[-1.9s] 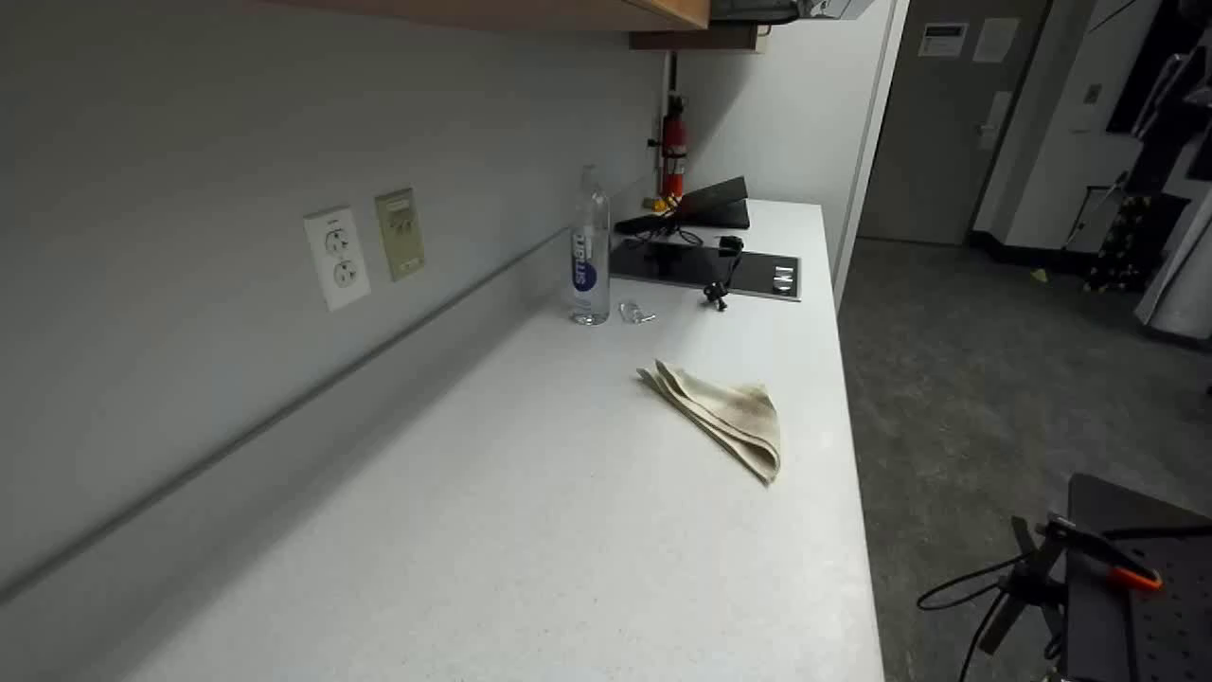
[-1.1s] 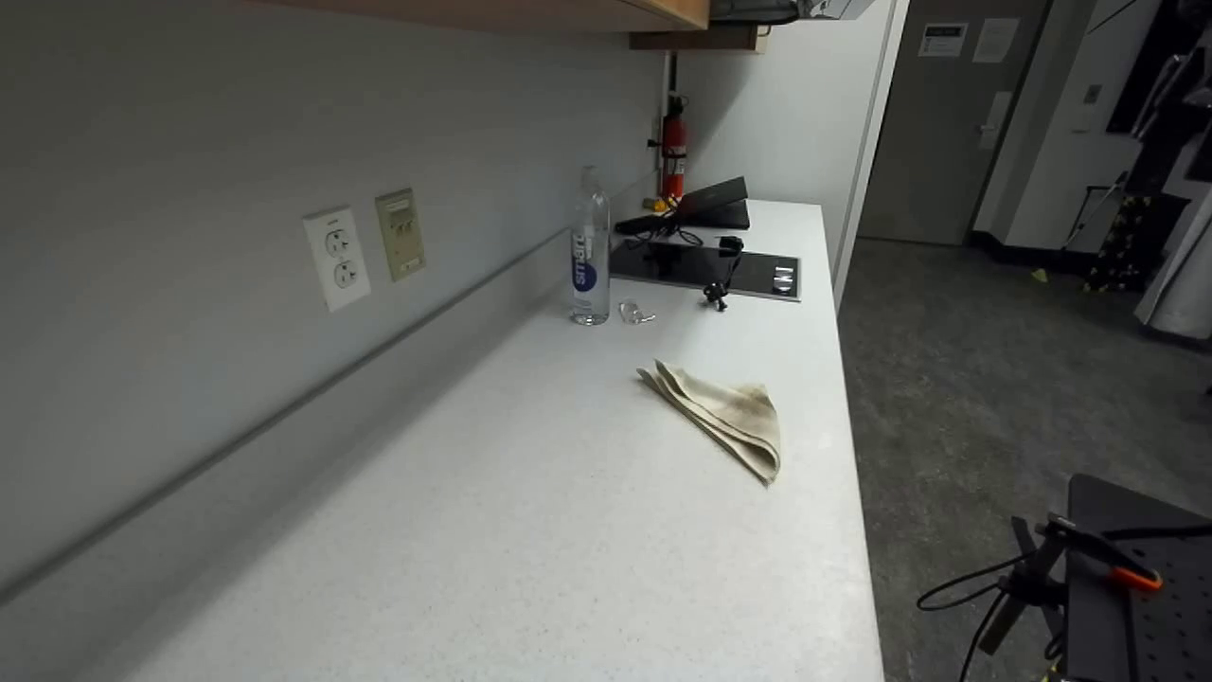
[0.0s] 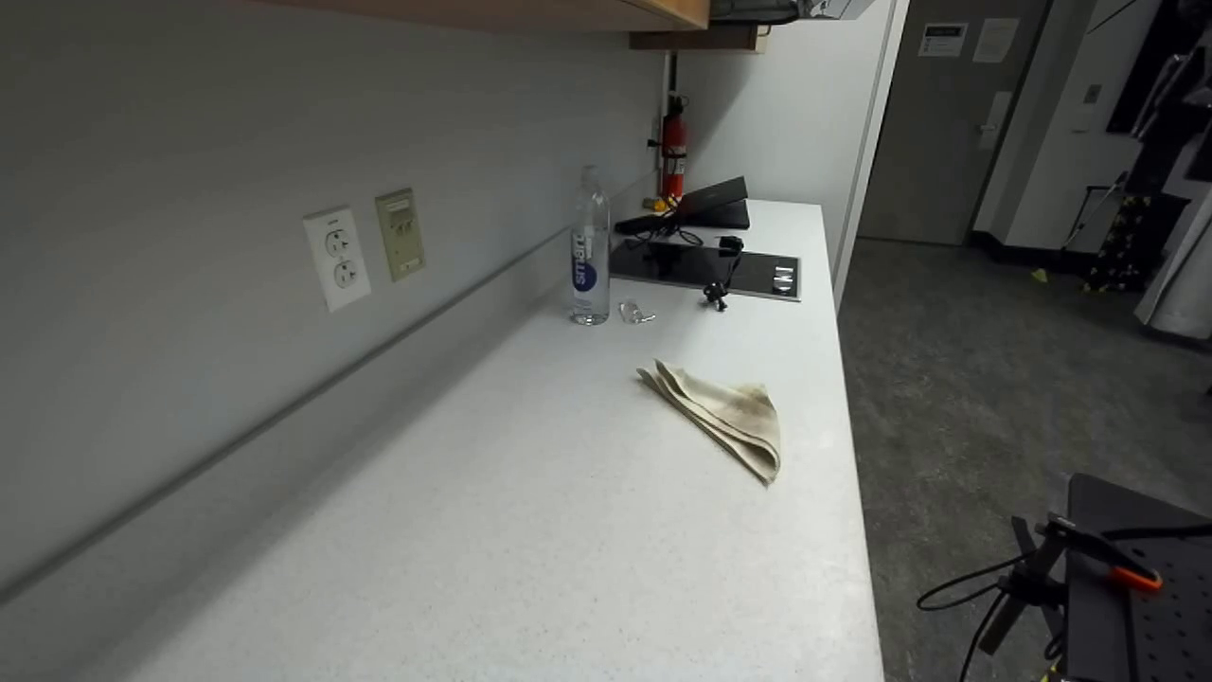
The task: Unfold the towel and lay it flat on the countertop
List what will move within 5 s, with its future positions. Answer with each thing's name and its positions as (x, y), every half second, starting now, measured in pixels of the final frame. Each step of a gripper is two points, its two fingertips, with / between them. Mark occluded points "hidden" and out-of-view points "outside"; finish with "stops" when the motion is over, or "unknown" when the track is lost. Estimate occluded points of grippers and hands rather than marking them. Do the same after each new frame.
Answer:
gripper: (1140, 190)/(1199, 179) (1136, 189)/(1190, 185) (940, 221)/(943, 245) (916, 223)/(915, 247) (843, 233)/(826, 258) (810, 255)/(787, 278) (783, 267)/(758, 291) (730, 292)/(701, 313) (732, 294)/(706, 322) (720, 313)/(696, 346) (710, 320)/(686, 350)

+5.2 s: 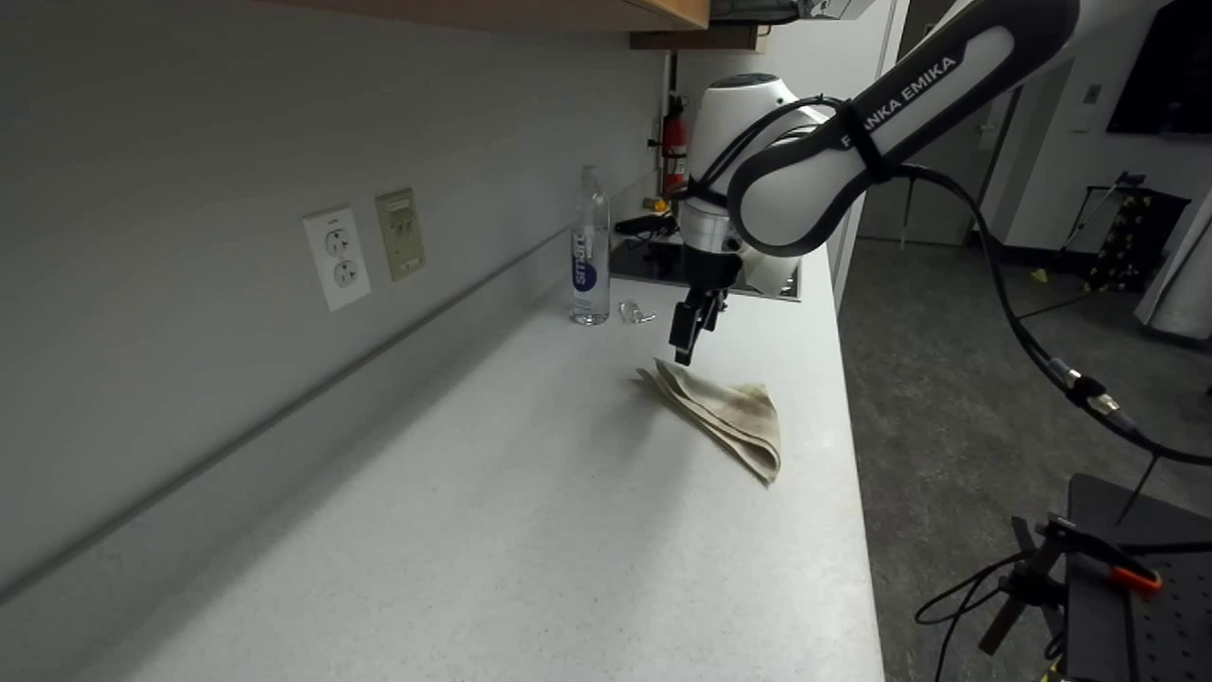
beige stained towel: (727, 417) (727, 417) (727, 417) (727, 416) (726, 411) (732, 409) (742, 411) (753, 413) (772, 418) (771, 428) (771, 428)
gripper: (707, 327)/(685, 359) (685, 338)/(663, 370) (680, 353)/(662, 378) (669, 376)/(664, 383) (671, 363)/(671, 364) (695, 347)/(695, 348) (772, 363)/(772, 364) (832, 385)/(832, 387) (874, 406)/(874, 414) (899, 391)/(897, 435) (850, 317)/(839, 365)

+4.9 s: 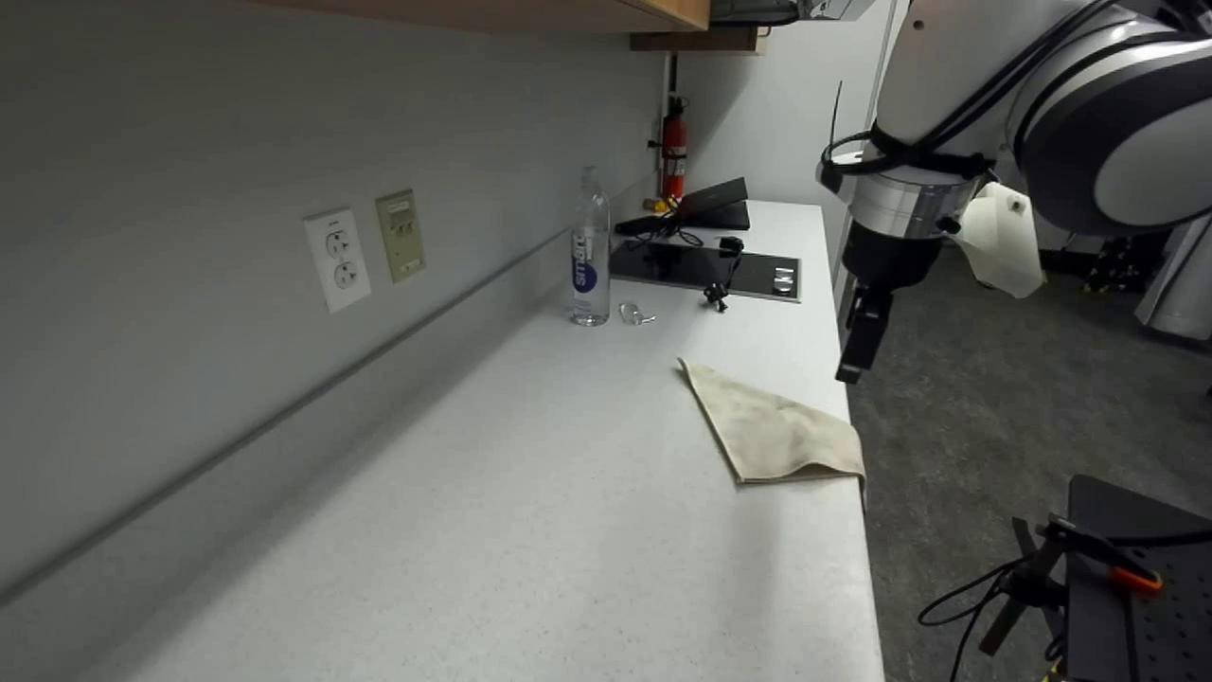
beige stained towel: (771, 428) (771, 428) (771, 428) (771, 428) (771, 428) (771, 428) (770, 427) (760, 423) (740, 416) (722, 409) (722, 409)
gripper: (856, 324)/(846, 374) (840, 312)/(828, 355) (835, 316)/(824, 356) (795, 338)/(782, 375) (773, 381)/(768, 394) (754, 395)/(753, 395) (736, 403)/(735, 403) (721, 399)/(721, 400) (684, 390)/(684, 391) (663, 379)/(663, 380) (688, 380)/(688, 381)

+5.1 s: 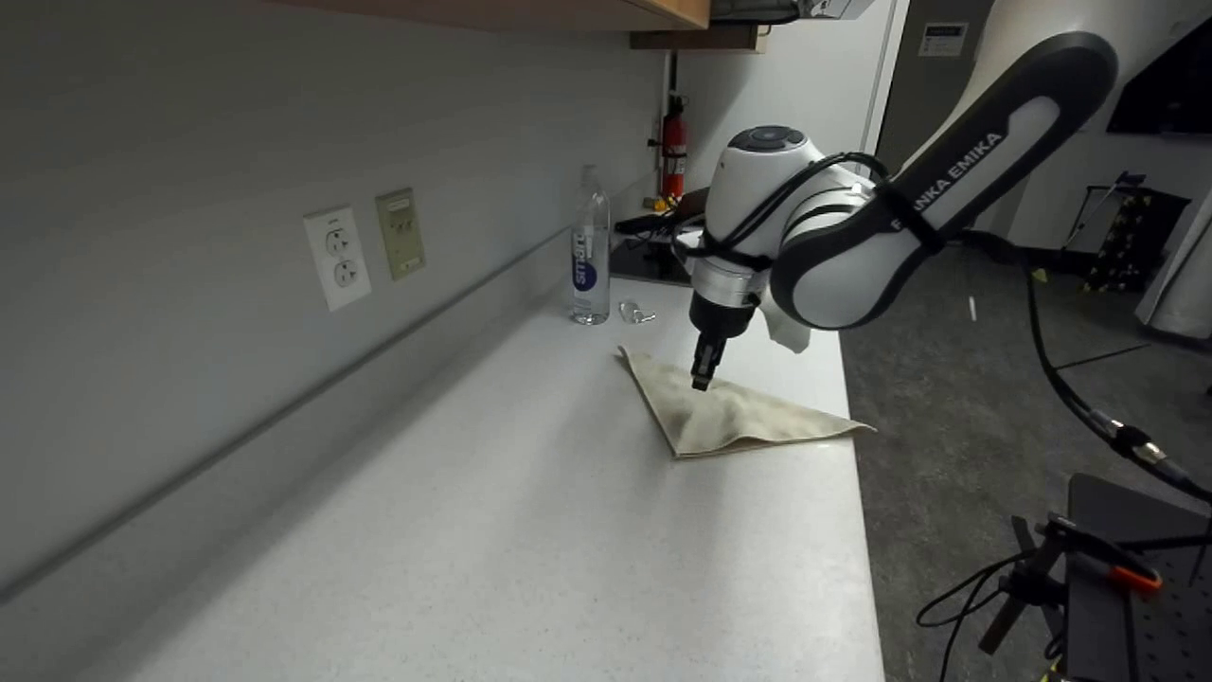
gripper: (700, 385)/(700, 385) (742, 396)/(740, 406) (750, 386)/(746, 430) (757, 386)/(754, 446) (750, 390)/(748, 450) (745, 381)/(741, 439) (750, 378)/(746, 435) (749, 376)/(744, 433) (749, 372)/(744, 421) (753, 378)/(751, 394) (759, 371)/(759, 372)

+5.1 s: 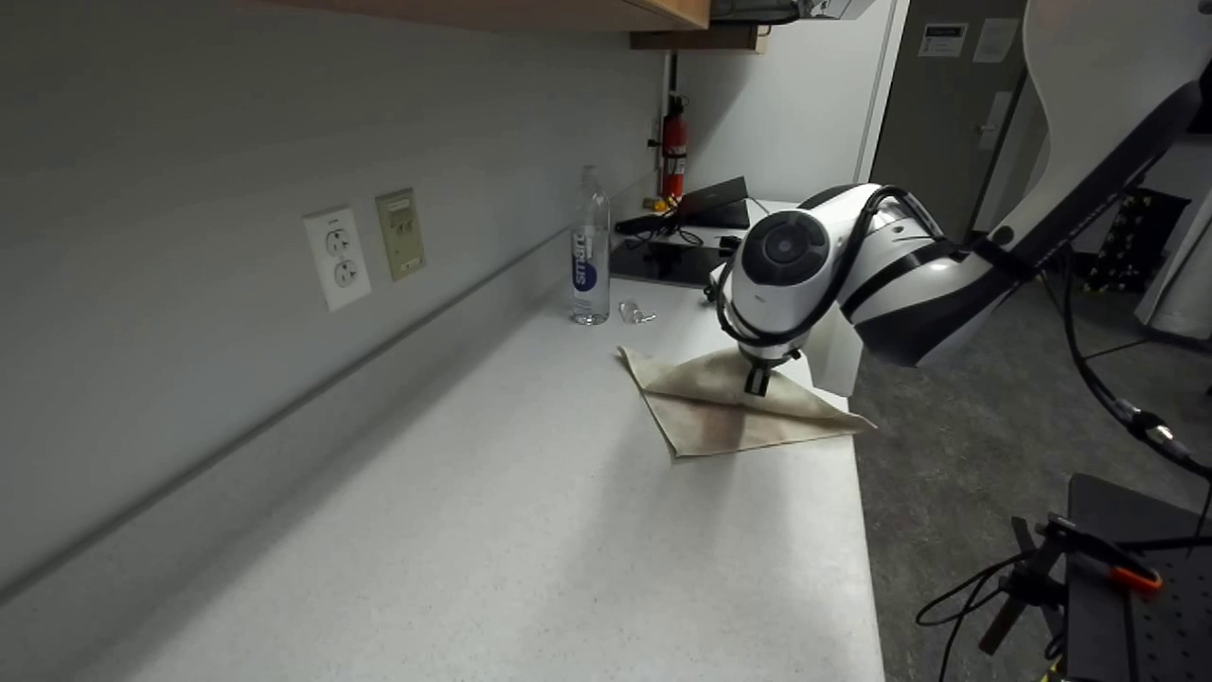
beige stained towel: (733, 400) (738, 392) (739, 393) (739, 396) (739, 396) (739, 396) (739, 396) (739, 396) (736, 398) (721, 410) (694, 435)
gripper: (760, 367)/(760, 368) (781, 336)/(780, 337) (794, 340)/(793, 342) (793, 327)/(780, 355) (763, 311)/(740, 357) (730, 356)/(721, 375) (723, 400)/(723, 400) (720, 416)/(720, 417) (715, 433)/(715, 434) (695, 448)/(695, 449) (658, 484)/(658, 484)

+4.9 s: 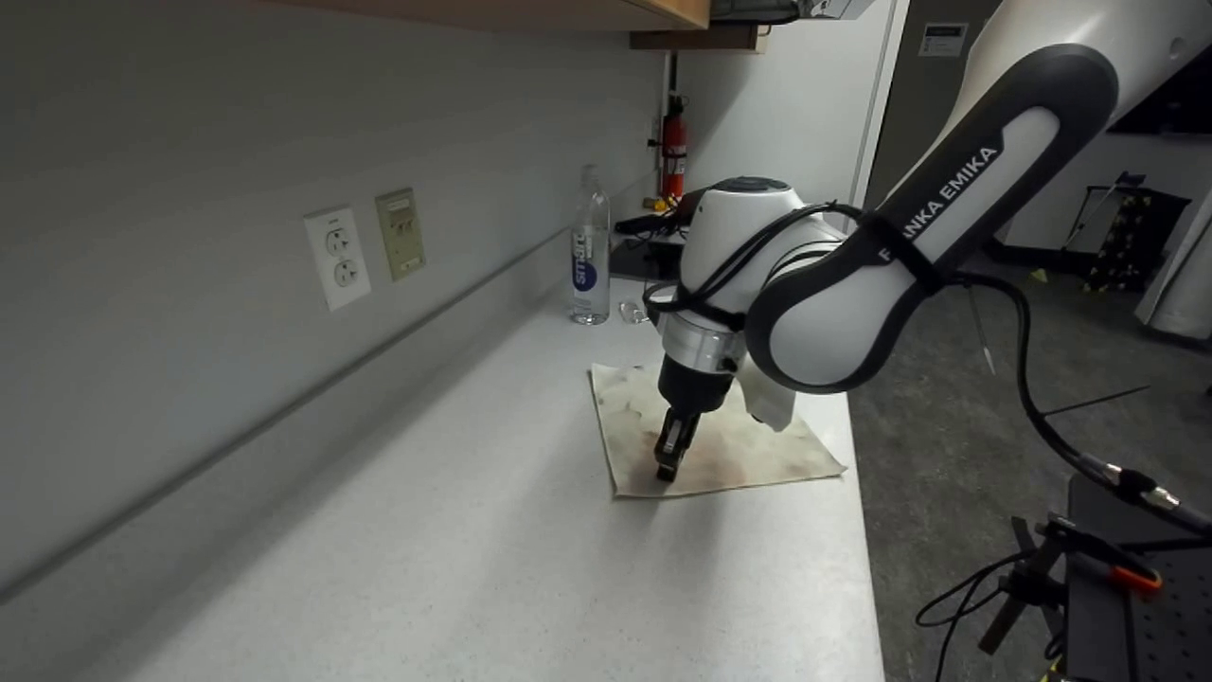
beige stained towel: (699, 428) (682, 452) (669, 470) (666, 480) (671, 490) stops
gripper: (668, 473)/(667, 474) (635, 510)/(635, 510) (628, 520)/(628, 521) (631, 542)/(630, 542) (664, 559)/(664, 560) (678, 556)/(678, 556) (649, 534)/(648, 535) (641, 513)/(641, 514) (695, 470)/(695, 470) (744, 409)/(744, 410) (754, 338)/(754, 353)

